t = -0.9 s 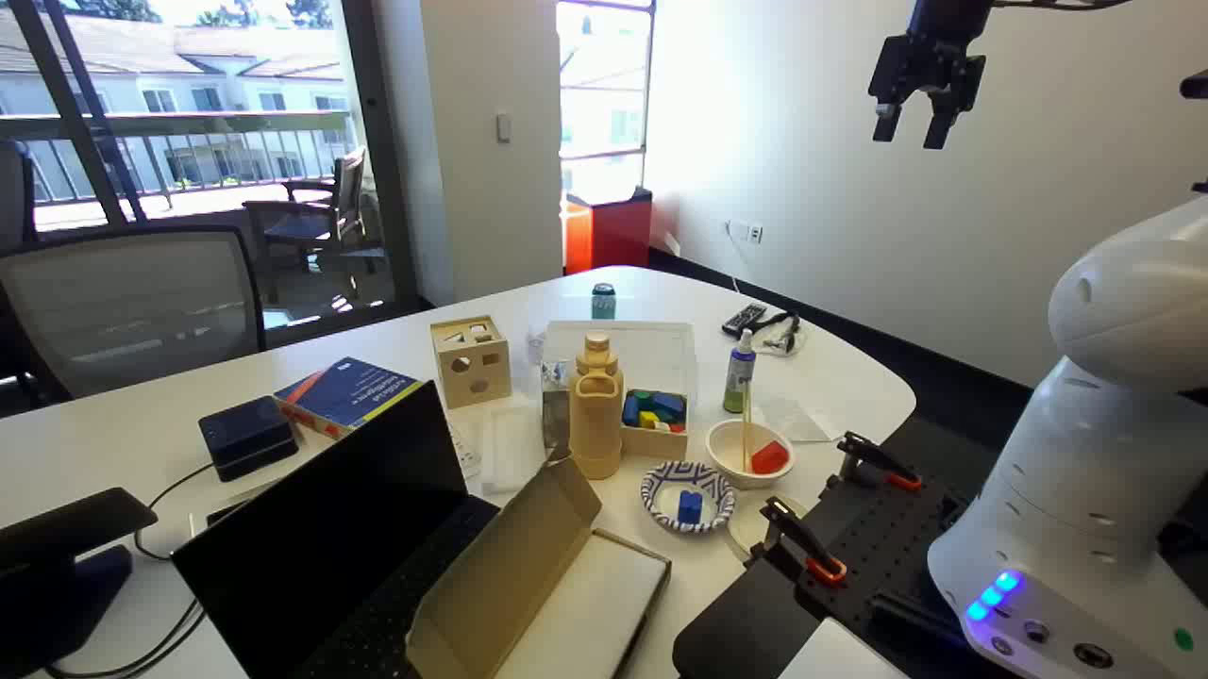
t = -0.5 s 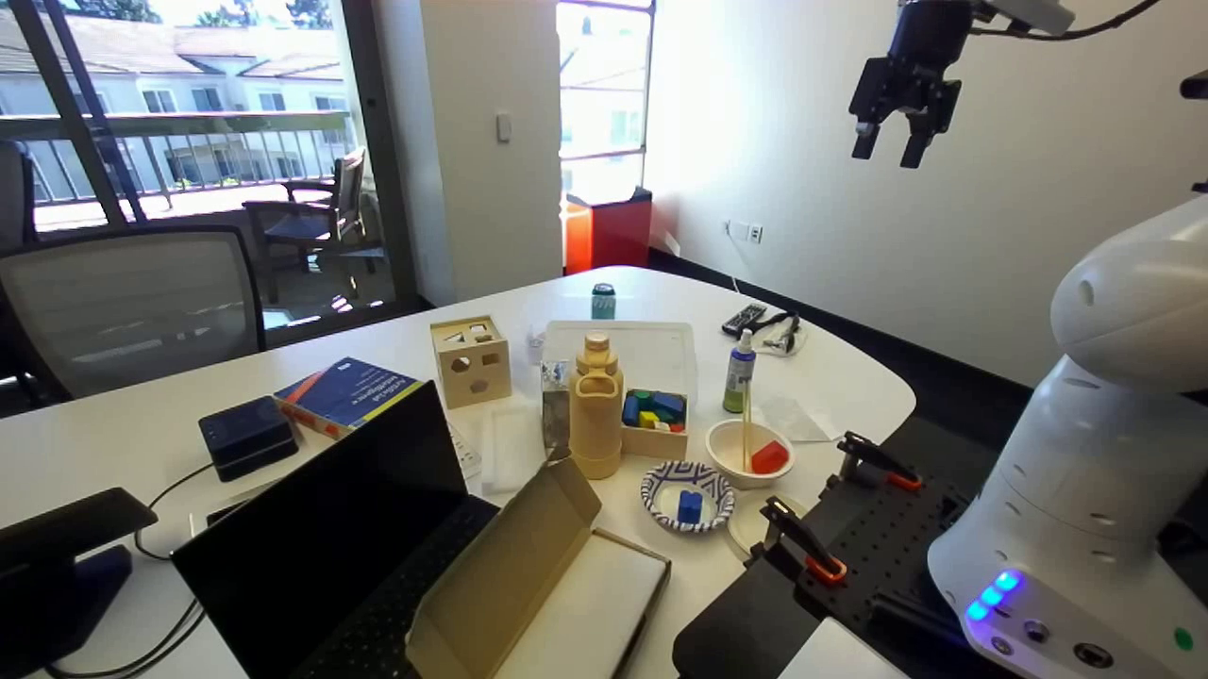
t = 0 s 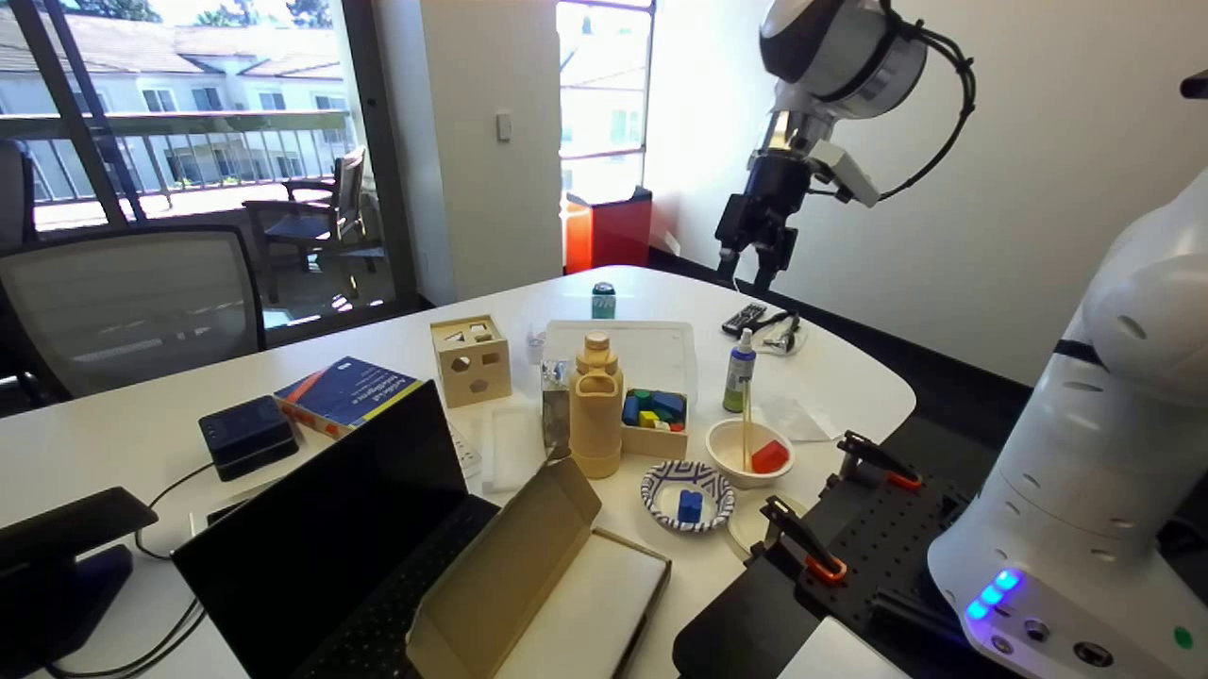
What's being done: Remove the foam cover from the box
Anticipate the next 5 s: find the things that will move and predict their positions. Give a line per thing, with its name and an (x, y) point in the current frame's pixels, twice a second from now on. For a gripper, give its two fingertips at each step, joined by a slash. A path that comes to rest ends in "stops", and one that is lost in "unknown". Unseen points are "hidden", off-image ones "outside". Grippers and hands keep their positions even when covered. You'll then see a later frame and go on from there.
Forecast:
white foam cover: (581, 624) (581, 624) (581, 624) (581, 624) (581, 624) (581, 625) (577, 629) (573, 633) (570, 636) (570, 634) (572, 596)
gripper: (758, 294)/(727, 280) (676, 415)/(647, 407) (651, 491)/(621, 488) (646, 528)/(615, 525) (643, 551)/(612, 549) (636, 561)/(604, 560) (629, 570)/(601, 561) (631, 578)/(610, 566) (625, 580)/(619, 576) (624, 578)/(623, 577) (625, 524)/(624, 522)

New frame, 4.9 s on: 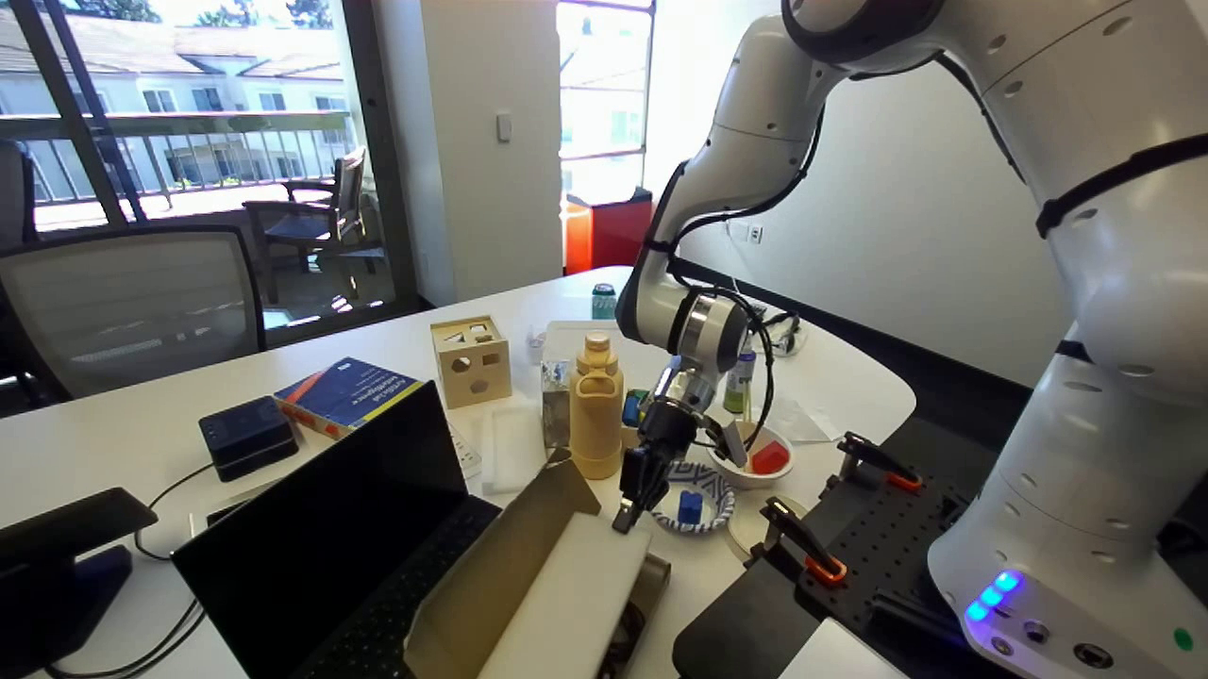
white foam cover: (570, 609) (586, 510) (543, 380) (505, 350) (483, 341) (497, 333) (502, 372) (498, 398) stops
gripper: (624, 534)/(623, 533) (638, 439)/(637, 437) (610, 320)/(609, 318) (566, 298)/(565, 297) (541, 309)/(539, 308) (551, 290)/(549, 290) (548, 332)/(546, 331) (549, 349)/(540, 348) (569, 324)/(539, 323) (585, 310)/(547, 313) (615, 337)/(572, 348)

